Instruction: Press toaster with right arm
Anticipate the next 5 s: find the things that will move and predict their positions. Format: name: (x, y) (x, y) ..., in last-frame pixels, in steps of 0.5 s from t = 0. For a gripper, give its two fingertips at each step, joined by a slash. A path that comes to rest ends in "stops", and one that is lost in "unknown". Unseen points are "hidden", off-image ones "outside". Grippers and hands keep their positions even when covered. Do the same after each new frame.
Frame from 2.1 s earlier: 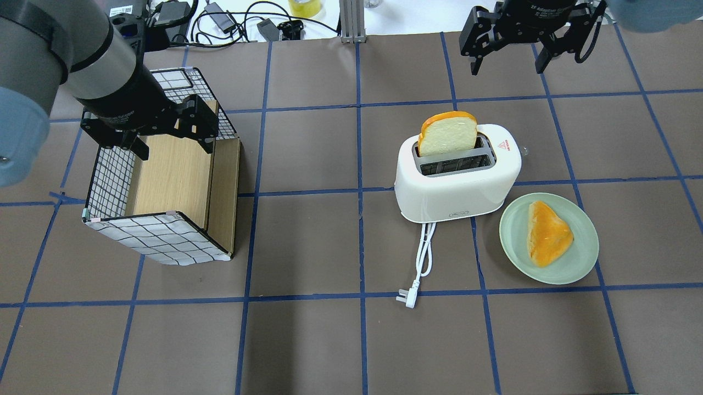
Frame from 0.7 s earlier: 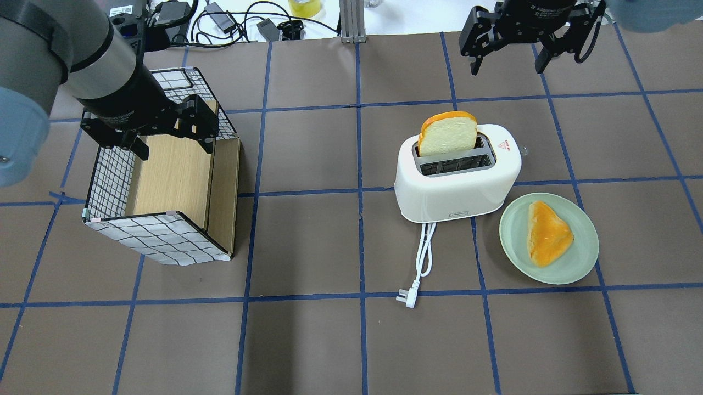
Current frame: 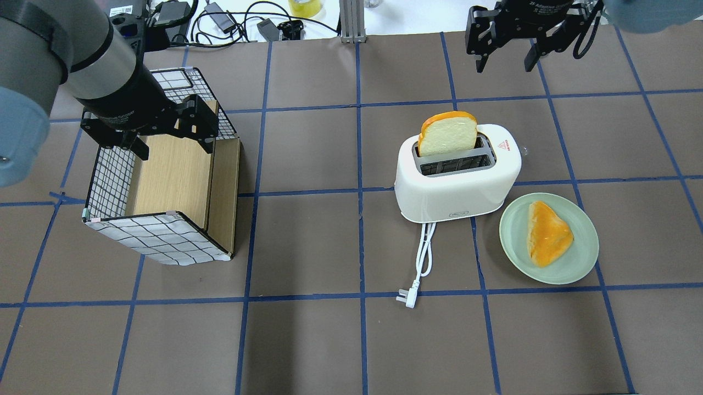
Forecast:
robot's right gripper: (478, 67)/(529, 66) (499, 67)/(504, 67) (499, 66)/(499, 66) (515, 60)/(515, 60) (548, 58)/(548, 58) (554, 88)/(555, 88) (547, 111)/(548, 111) (536, 127)/(536, 127) (531, 138)/(531, 138) (525, 140)/(525, 140) (519, 141)/(519, 141)

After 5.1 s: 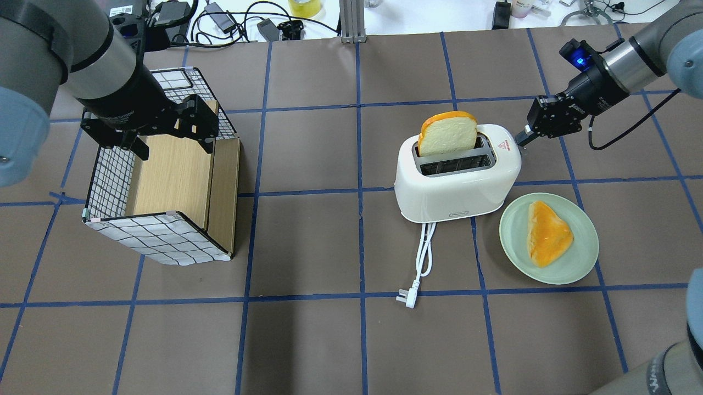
pale bread slice with orange crust: (448, 138) (448, 138) (448, 138) (448, 138) (448, 139) (448, 141) (447, 142) stops
robot's right gripper: (518, 141)/(519, 141) (518, 141)/(518, 141) (518, 141)/(518, 141) (518, 142)/(518, 143) (517, 145)/(517, 145) (516, 147)/(516, 147) (516, 148)/(516, 148) (514, 152)/(515, 152) (512, 158)/(512, 158) (511, 159)/(512, 159) (516, 153)/(516, 153)

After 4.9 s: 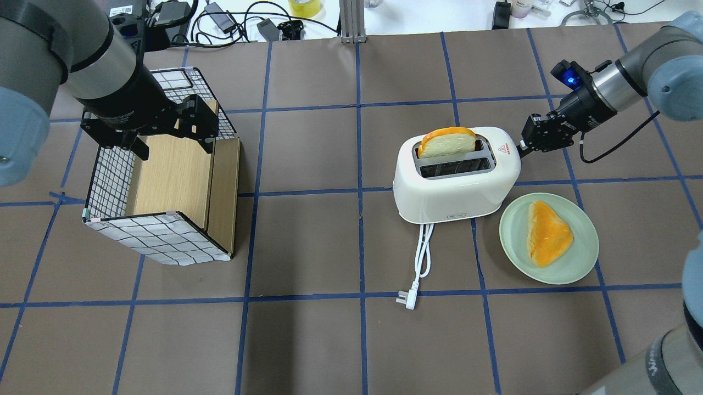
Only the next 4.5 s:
robot's right gripper: (514, 155)/(514, 155) (521, 148)/(521, 149) (538, 141)/(538, 141) (586, 113)/(587, 113) (574, 97)/(575, 97) (533, 106)/(534, 106) (507, 110)/(508, 110) (500, 89)/(500, 89) (484, 85)/(516, 84) (472, 80)/(533, 79)

